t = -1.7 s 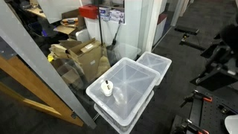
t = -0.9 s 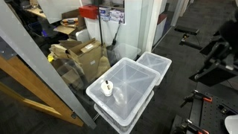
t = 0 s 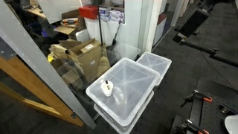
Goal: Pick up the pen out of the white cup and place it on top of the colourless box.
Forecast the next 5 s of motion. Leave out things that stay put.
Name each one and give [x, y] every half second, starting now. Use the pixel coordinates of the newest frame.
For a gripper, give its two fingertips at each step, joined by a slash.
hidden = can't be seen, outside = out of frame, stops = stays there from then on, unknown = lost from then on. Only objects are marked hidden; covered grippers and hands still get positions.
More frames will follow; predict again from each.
gripper: [183, 25]/[175, 39] [167, 29]/[158, 40] [152, 37]/[143, 46] [145, 39]/[135, 47] [146, 34]/[134, 44] [146, 34]/[134, 44] [148, 33]/[134, 41] [136, 41]/[122, 49] [121, 52]/[108, 59] [114, 63]/[101, 70] [115, 70]/[102, 77]

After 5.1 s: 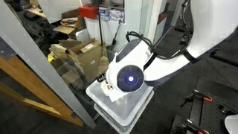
gripper: [115, 70]/[102, 77] [114, 71]/[101, 78] [109, 78]/[96, 85] [109, 85]/[96, 90] [109, 84]/[96, 89] [109, 82]/[98, 87] [111, 84]/[103, 87] [113, 85]/[106, 87] [112, 85]/[106, 87] [111, 84]/[105, 86] [111, 84]/[105, 85]

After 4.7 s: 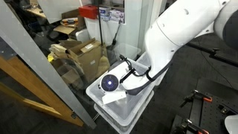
gripper: [111, 84]/[105, 85] [111, 84]/[105, 85] [110, 83]/[105, 85] [110, 83]/[104, 85] [108, 84]/[105, 85] [107, 85]/[104, 86] [104, 87]/[102, 88] [105, 85]/[102, 85] [107, 81]/[104, 81] [111, 76]/[108, 76] [117, 71]/[115, 71]

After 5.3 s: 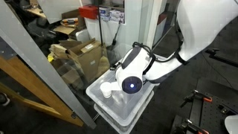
marker pen: hidden hidden hidden [111, 65] [111, 64] [109, 60] [109, 60] [109, 60] [109, 60] [114, 63] [121, 64]
gripper: [120, 66]/[117, 66] [118, 57]/[115, 57] [115, 57]/[112, 56] [114, 59]/[112, 58] [115, 61]/[112, 60] [113, 55]/[110, 53] [109, 45]/[107, 43] [111, 39]/[110, 37] [113, 57]/[112, 55] [119, 61]/[118, 59] [125, 63]/[124, 61]

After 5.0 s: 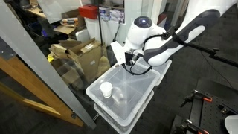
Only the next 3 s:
marker pen: [121, 64] [121, 65] [122, 66] [123, 69] [125, 73] [127, 76] [127, 78]
gripper: [125, 63]/[124, 61] [125, 64]/[124, 62] [127, 65]/[127, 63] [129, 70]/[129, 68] [131, 73]/[131, 71] [132, 76]/[132, 74] [130, 79]/[130, 72]

